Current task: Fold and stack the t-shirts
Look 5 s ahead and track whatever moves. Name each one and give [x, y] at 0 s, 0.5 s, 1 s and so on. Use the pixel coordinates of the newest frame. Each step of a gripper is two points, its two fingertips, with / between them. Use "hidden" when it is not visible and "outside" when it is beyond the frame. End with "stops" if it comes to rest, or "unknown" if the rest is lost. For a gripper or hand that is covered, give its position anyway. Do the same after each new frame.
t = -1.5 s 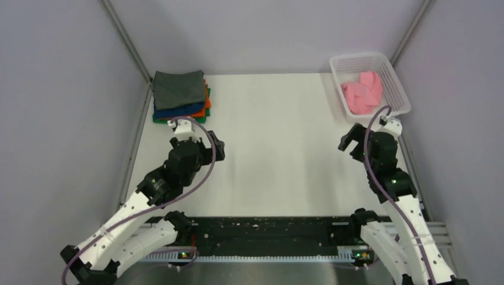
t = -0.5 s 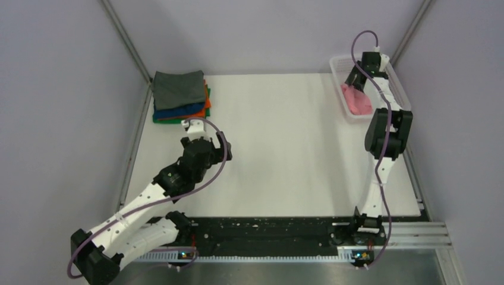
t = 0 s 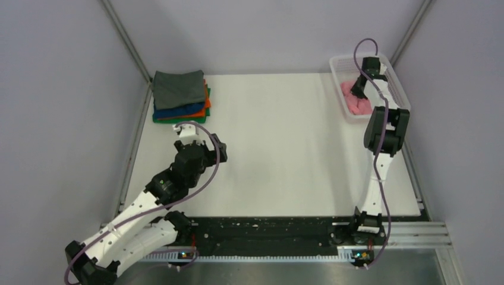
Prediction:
pink t-shirt: [362, 94] [326, 104] [290, 114] [289, 150] [289, 150] [288, 151] [284, 155] [280, 159] [270, 127] [263, 143] [276, 143]
robot's left gripper: [202, 149]/[224, 144] [201, 153]/[223, 148] [199, 157]/[221, 151] [221, 158]/[241, 154] [265, 151]/[281, 151] [270, 158]/[270, 158] [263, 161]/[263, 161] [253, 154]/[253, 154] [207, 119]/[207, 119] [190, 119]/[190, 119] [207, 123]/[207, 123]
robot's right gripper: [355, 96]/[356, 96] [351, 31]/[352, 31] [296, 82]/[301, 81] [315, 136]/[336, 139] [309, 155]/[328, 159] [296, 148]/[316, 146] [282, 152]/[294, 149] [299, 135]/[300, 135] [348, 101]/[349, 102] [358, 103]/[359, 103] [341, 122]/[342, 122]

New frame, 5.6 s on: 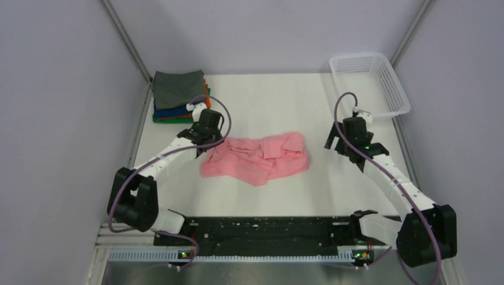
pink t-shirt: [257, 158] [255, 158] [255, 158] [255, 157] [254, 156] [255, 154] [255, 154] [266, 157] [261, 143] [256, 139] [258, 145]
robot's left gripper: [212, 141]/[219, 138] [216, 148]/[236, 141] [217, 180]/[236, 172] [220, 181]/[240, 174] [249, 177]/[269, 176] [253, 181]/[268, 181] [252, 181]/[255, 181] [241, 164]/[241, 164] [184, 119]/[184, 119] [144, 88]/[144, 88] [145, 53]/[145, 53]
robot's right gripper: [329, 143]/[351, 149] [274, 147]/[292, 142] [264, 156]/[275, 152] [271, 149]/[272, 149] [285, 135]/[285, 135] [303, 140]/[303, 140] [305, 141]/[306, 141] [315, 139]/[315, 139] [349, 110]/[349, 110] [394, 88]/[394, 89] [408, 90]/[408, 90]

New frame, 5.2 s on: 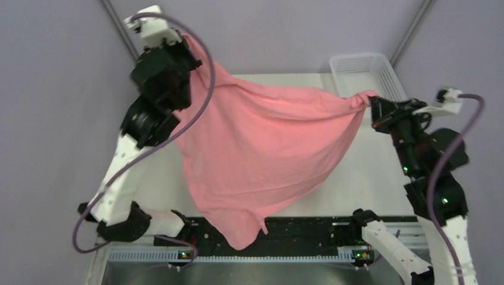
pink t-shirt: [258, 147] [255, 157] [255, 157] [255, 157] [255, 157] [257, 157] [261, 159] [264, 159] [265, 150] [265, 143] [265, 142]
robot's left gripper: [183, 38]/[183, 38] [224, 93]/[224, 93] [212, 91]/[230, 85] [217, 124]/[238, 117] [222, 166]/[242, 161] [221, 166]/[241, 159] [218, 168]/[238, 161] [219, 159]/[238, 152] [221, 135]/[240, 128] [217, 142]/[237, 135] [203, 201]/[220, 195]
robot's right gripper: [373, 94]/[373, 94] [325, 125]/[326, 126] [314, 104]/[332, 112] [336, 141]/[352, 150] [327, 154]/[333, 157] [335, 154]/[335, 154] [346, 172]/[372, 181] [312, 151]/[334, 156] [308, 124]/[328, 131] [321, 124]/[341, 133] [333, 147]/[354, 159]

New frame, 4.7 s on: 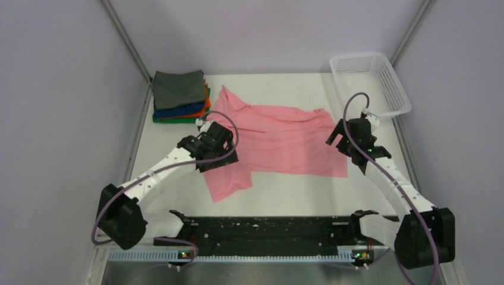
pink t-shirt: [265, 142] [265, 142] [265, 142] [265, 142] [265, 142] [265, 142] [265, 142] [270, 132] [269, 141] [261, 174] [268, 179]
robot's left gripper: [211, 167]/[233, 160] [204, 205]/[218, 199] [211, 202]/[219, 198] [218, 195]/[218, 195] [221, 191]/[221, 191] [218, 189]/[218, 189] [215, 187]/[215, 187] [197, 124]/[197, 124] [142, 102]/[142, 102] [152, 69]/[152, 69] [215, 98]/[215, 98]
robot's right gripper: [331, 138]/[351, 149] [333, 148]/[354, 160] [334, 149]/[354, 161] [335, 149]/[356, 161] [337, 167]/[353, 176] [339, 170]/[346, 174] [341, 172]/[341, 172] [358, 118]/[358, 118] [411, 107]/[412, 107] [403, 115]/[404, 115] [349, 136]/[349, 136]

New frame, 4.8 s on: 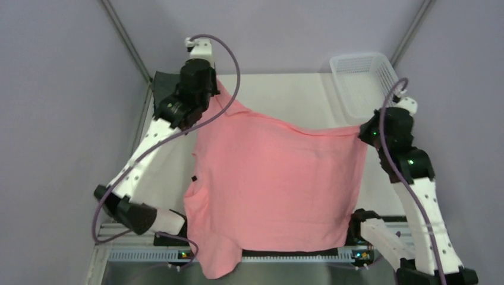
pink t-shirt: [269, 185] [266, 171] [266, 167] stops
robot's left gripper: [208, 78]/[208, 78] [226, 107]/[226, 107] [225, 92]/[225, 92] [223, 95]/[241, 92] [229, 117]/[244, 110] [238, 119]/[247, 114] [242, 119]/[247, 116] [249, 111]/[249, 111] [255, 94]/[255, 94] [257, 93]/[272, 87] [245, 93]/[262, 87]
robot's right gripper: [364, 125]/[364, 126] [343, 133]/[343, 133] [345, 122]/[345, 122] [333, 114]/[352, 122] [310, 128]/[331, 134] [310, 136]/[330, 142] [310, 138]/[331, 144] [311, 139]/[331, 145] stops

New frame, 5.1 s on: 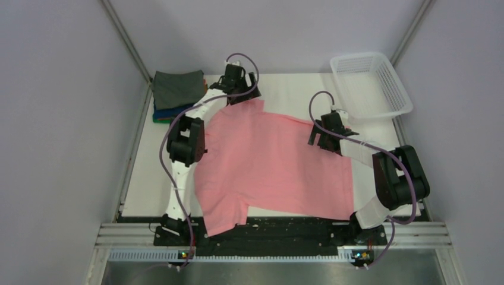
pink t-shirt: [266, 164] [266, 164] [266, 164] [268, 162] [269, 161] [270, 160] [270, 160] [270, 160] [271, 152] [273, 147] [276, 145]
robot's left gripper: [242, 100]/[260, 94] [250, 95]/[266, 87] [236, 104]/[255, 98] [231, 140]/[251, 135] [228, 146]/[247, 140] [228, 144]/[247, 137] [221, 142]/[242, 136] [223, 136]/[242, 130] [228, 120]/[246, 113] [227, 119]/[245, 112] [217, 174]/[239, 170]
robot's right gripper: [313, 141]/[334, 147] [314, 140]/[335, 145] [314, 129]/[334, 135] [314, 123]/[334, 130] [314, 105]/[332, 112] [313, 101]/[332, 106] [299, 111]/[320, 113] [307, 134]/[328, 136] [307, 118]/[327, 121] [307, 114]/[328, 116] [323, 140]/[346, 147]

